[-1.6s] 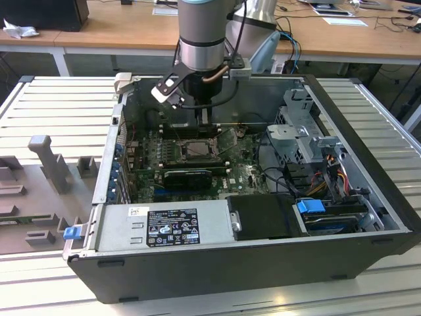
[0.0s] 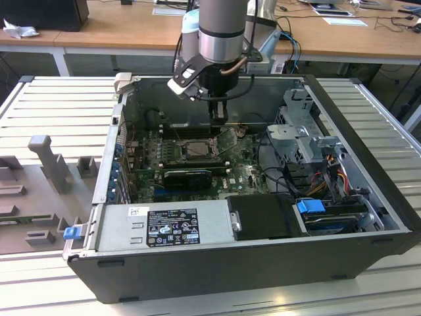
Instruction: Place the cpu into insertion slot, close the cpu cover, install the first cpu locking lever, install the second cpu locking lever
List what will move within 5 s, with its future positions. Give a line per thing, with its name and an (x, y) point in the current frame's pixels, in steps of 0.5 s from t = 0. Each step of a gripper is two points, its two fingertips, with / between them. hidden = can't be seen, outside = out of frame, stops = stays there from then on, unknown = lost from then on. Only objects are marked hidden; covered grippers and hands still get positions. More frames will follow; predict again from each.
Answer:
metal CPU socket cover: (226, 140) (226, 140) (226, 140) (226, 140) (226, 140) (226, 140) (226, 140) (225, 140) (223, 139) (220, 137) (218, 137)
gripper: (214, 133)/(214, 133) (222, 133)/(222, 133) (227, 133)/(227, 133) (232, 133)/(232, 133) (240, 133)/(240, 133) (243, 134)/(242, 134) (243, 136)/(243, 136) (242, 137)/(242, 137) (237, 137)/(237, 137) (232, 137)/(232, 137) (230, 137)/(230, 137)

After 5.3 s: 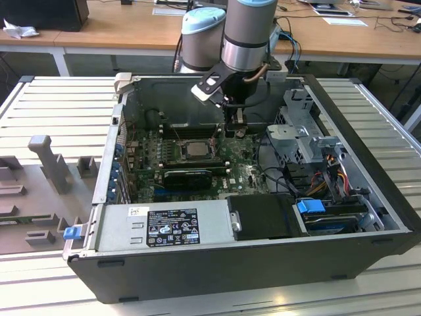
metal CPU socket cover: (216, 136) (214, 136) (211, 137) (206, 139) (202, 144) (199, 147) stops
gripper: (228, 137)/(228, 137) (225, 137)/(225, 137) (223, 137)/(223, 137) (219, 137)/(219, 137) (217, 138)/(217, 137) (216, 140)/(216, 139) (207, 143)/(207, 142) (203, 146)/(203, 145) (195, 146)/(195, 146) (191, 148)/(191, 148) (191, 150)/(191, 150)

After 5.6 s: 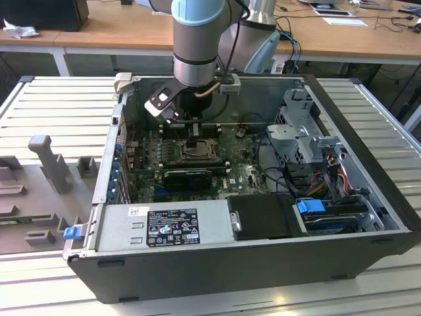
gripper: (191, 147)/(191, 147) (195, 147)/(195, 147) (198, 147)/(197, 147) (198, 146)/(197, 146) (198, 144)/(198, 144) (198, 140)/(198, 140) (198, 135)/(198, 135) (199, 131)/(198, 130) (199, 125)/(199, 125) stops

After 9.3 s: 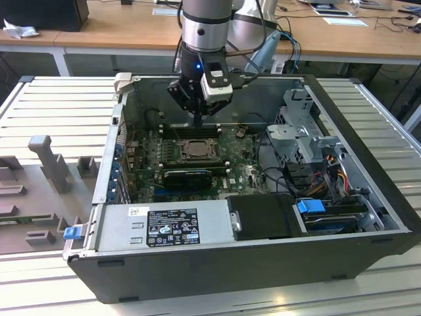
gripper: (198, 128)/(198, 128) (198, 128)/(198, 128) (198, 128)/(197, 128) (197, 126)/(197, 126) (187, 127)/(186, 127) (171, 129)/(170, 129) (164, 130)/(164, 130) (163, 126)/(163, 126) (166, 125)/(166, 125) (173, 125)/(172, 125) (180, 125)/(180, 125)

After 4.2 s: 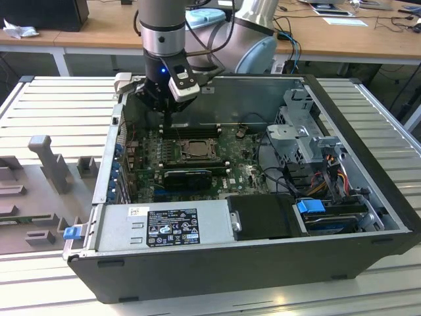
thin metal CPU locking lever: (177, 130) (181, 131) (185, 132) (189, 133) (192, 133) (194, 134) (194, 134) (194, 134) (195, 135) stops
gripper: (169, 125)/(169, 125) (175, 125)/(175, 125) (184, 125)/(184, 125) (193, 124)/(193, 124) (195, 126)/(195, 126) (197, 130)/(197, 130) (197, 130)/(197, 130) (197, 130)/(197, 130) (201, 131)/(201, 131) (203, 133)/(203, 133) (203, 135)/(203, 135)

